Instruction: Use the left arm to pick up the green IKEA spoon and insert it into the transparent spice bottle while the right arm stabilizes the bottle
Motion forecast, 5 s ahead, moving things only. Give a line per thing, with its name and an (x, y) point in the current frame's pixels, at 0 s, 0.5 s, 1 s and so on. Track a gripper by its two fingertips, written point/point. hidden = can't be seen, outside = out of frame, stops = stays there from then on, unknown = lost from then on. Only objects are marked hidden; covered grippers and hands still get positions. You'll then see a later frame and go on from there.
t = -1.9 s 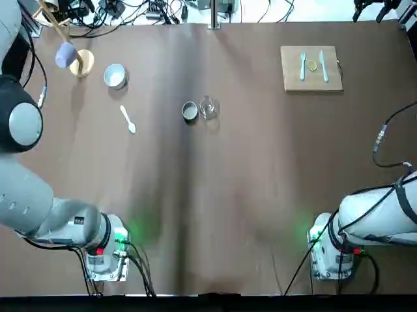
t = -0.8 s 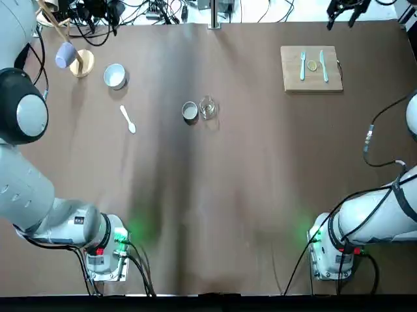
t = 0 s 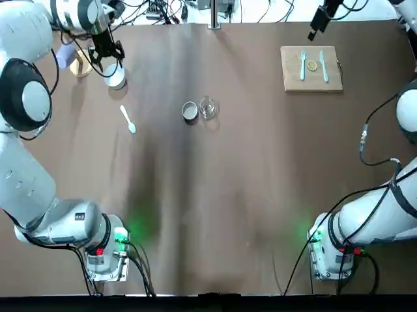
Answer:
pale green plastic spoon: (128, 120) (128, 120) (128, 120) (128, 120) (128, 120) (134, 106) (141, 92) (148, 81) (158, 77) (169, 72) (171, 71)
left gripper: (101, 70)/(121, 66) (105, 92)/(122, 83) (110, 99)/(124, 91) (115, 105)/(125, 100) (120, 111)/(126, 108) (126, 96)/(132, 94) (132, 82)/(137, 80) (139, 70)/(145, 68) (150, 65)/(156, 63) (161, 60)/(167, 58) (166, 58)/(172, 57)
right gripper: (309, 39)/(312, 40) (305, 49)/(305, 52) (287, 56)/(288, 64) (267, 64)/(271, 76) (248, 71)/(254, 87) (238, 78)/(243, 95) (229, 85)/(231, 102) (221, 91)/(222, 109) (218, 95)/(219, 113) (214, 98)/(216, 117) (212, 99)/(214, 118)

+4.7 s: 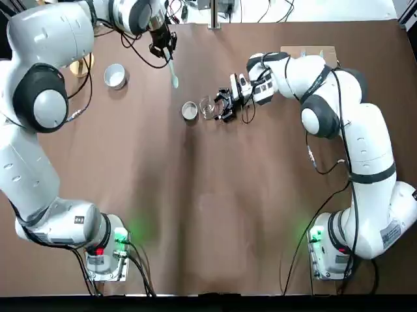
pale green plastic spoon: (172, 71) (170, 70) (168, 70) (167, 69) (183, 63) (194, 67) (200, 67) (205, 74) (207, 87) (205, 94) (204, 99)
left gripper: (165, 58)/(171, 57) (167, 58)/(172, 57) (169, 57)/(173, 57) (172, 55)/(176, 56) (187, 49)/(189, 48) (195, 55)/(197, 51) (199, 57)/(200, 51) (202, 65)/(203, 59) (204, 77)/(205, 71) (202, 85)/(204, 79) (201, 91)/(204, 83)

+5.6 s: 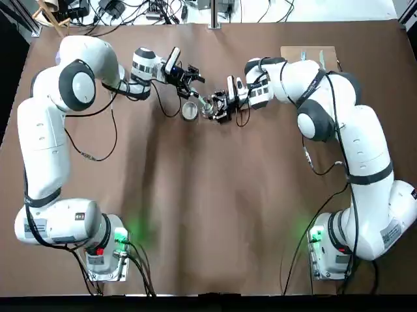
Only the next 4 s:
left gripper: (198, 96)/(205, 81) (187, 71)/(194, 56) (173, 55)/(178, 45) (159, 42)/(162, 38) (138, 31)/(148, 32) (111, 18)/(129, 17) (79, 16)/(101, 11) outside outside
right gripper: (207, 98)/(208, 118) (209, 98)/(210, 118) (226, 89)/(228, 105) (247, 78)/(250, 89) (272, 64)/(274, 69) (289, 47)/(293, 47) (290, 35)/(299, 35) (308, 24)/(323, 24) (334, 12)/(357, 11)

